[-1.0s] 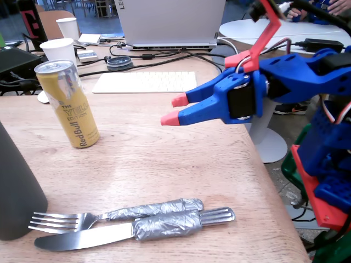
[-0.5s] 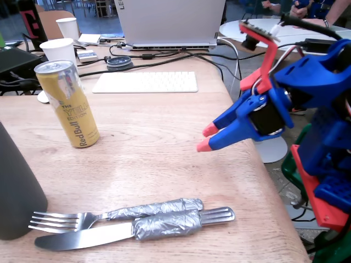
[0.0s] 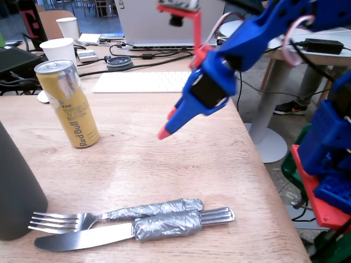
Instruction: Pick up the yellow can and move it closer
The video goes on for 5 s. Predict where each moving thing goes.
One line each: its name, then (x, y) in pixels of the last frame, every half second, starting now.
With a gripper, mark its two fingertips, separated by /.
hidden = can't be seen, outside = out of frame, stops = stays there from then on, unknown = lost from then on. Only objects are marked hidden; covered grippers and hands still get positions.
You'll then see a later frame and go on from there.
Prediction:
yellow Red Bull can: (68, 104) (68, 104) (67, 104) (65, 105) (63, 105) (59, 106) (56, 107) (57, 108) (76, 110) (118, 101) (153, 76)
gripper: (165, 130)/(169, 126) (90, 108)/(95, 106) (95, 96)/(117, 90) (62, 103)/(89, 95) (61, 92)/(87, 87) (45, 96)/(73, 90) (31, 104)/(49, 99) (33, 107)/(50, 102) (45, 111)/(63, 105) (110, 88)/(122, 84) (140, 69)/(149, 66)

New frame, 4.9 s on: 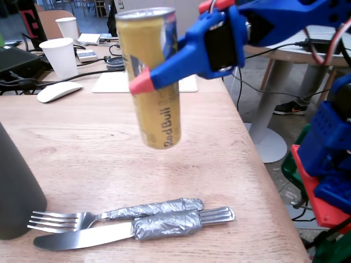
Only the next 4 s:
yellow Red Bull can: (152, 77) (159, 72) (199, 130) (213, 130) (218, 117) (225, 134) (223, 133) stops
gripper: (136, 70)/(145, 67) (141, 66)/(150, 63) (182, 118)/(187, 111) (201, 133)/(207, 127) (205, 114)/(209, 106) (208, 137)/(212, 128) (209, 141)/(213, 131) (210, 143)/(213, 134) (210, 143)/(213, 134)

